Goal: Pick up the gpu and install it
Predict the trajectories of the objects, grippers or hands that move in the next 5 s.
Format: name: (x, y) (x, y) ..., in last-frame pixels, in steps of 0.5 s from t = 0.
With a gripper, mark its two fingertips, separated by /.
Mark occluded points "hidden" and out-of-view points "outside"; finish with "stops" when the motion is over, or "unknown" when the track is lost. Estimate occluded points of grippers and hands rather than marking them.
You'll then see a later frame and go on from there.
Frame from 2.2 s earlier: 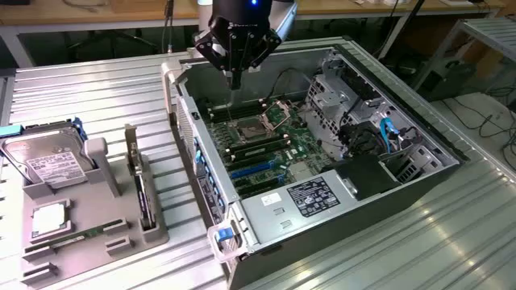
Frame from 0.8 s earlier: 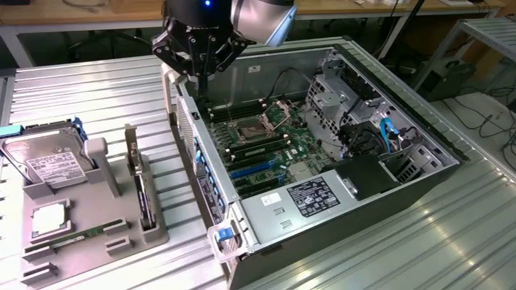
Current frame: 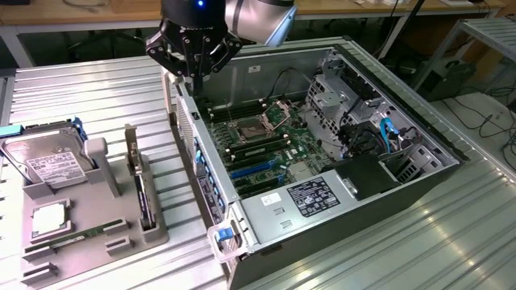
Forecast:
gripper: (197, 92)/(197, 92) (195, 92)/(194, 92) (192, 93)/(191, 93) (189, 93)/(189, 93) (186, 93)/(186, 93) (184, 94)/(183, 94) (182, 94)/(181, 94) (179, 95)/(179, 95) (176, 95)/(176, 95) (174, 96)/(173, 96) (171, 96)/(170, 97)

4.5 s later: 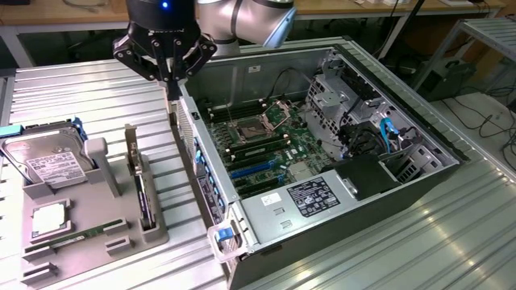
gripper: (174, 96)/(173, 96) (171, 96)/(170, 97) (168, 97)/(168, 97) (165, 98)/(165, 98) (162, 98)/(162, 98) (159, 99)/(159, 99) (156, 100)/(156, 100) (153, 100)/(152, 100) (148, 101)/(148, 101) (145, 104)/(144, 104) (141, 108)/(141, 108)

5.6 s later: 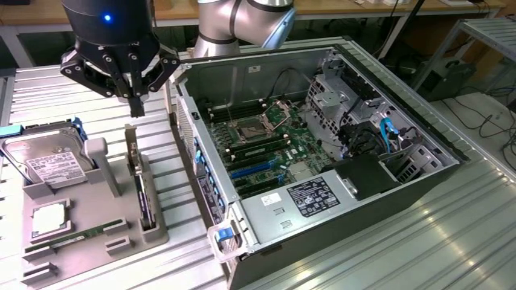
gripper: (138, 112)/(138, 112) (135, 116)/(134, 116) (131, 118)/(130, 118) (129, 119)/(129, 119) (129, 119)/(129, 119) (129, 119)/(129, 119) (136, 118)/(122, 120) (145, 116)/(112, 120) (148, 115)/(108, 121) (149, 119)/(110, 125) (149, 125)/(110, 132)

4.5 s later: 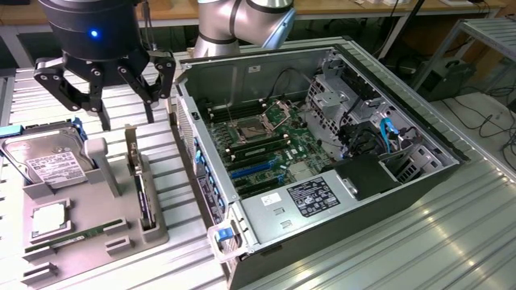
gripper: (149, 119)/(110, 125) (149, 125)/(110, 132) (149, 129)/(111, 136) (150, 134)/(112, 141) (152, 138)/(110, 146) (153, 141)/(107, 150) (154, 145)/(108, 154) (154, 148)/(109, 158) (154, 152)/(110, 163) (153, 156)/(110, 167) (153, 159)/(110, 171)

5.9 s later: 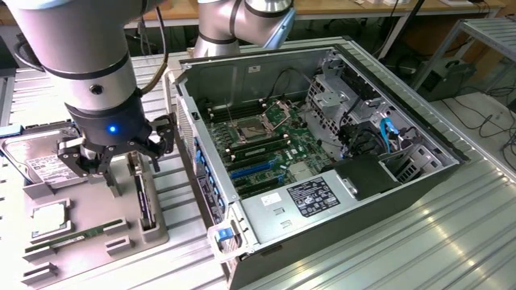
gripper: (155, 169)/(113, 181) (156, 176)/(116, 189) (158, 182)/(118, 195) (159, 177)/(120, 190) (159, 180)/(121, 193) (160, 184)/(122, 196) (160, 186)/(124, 198) (157, 188)/(128, 198) (153, 192)/(134, 198) (153, 193)/(135, 199) (149, 194)/(138, 198)

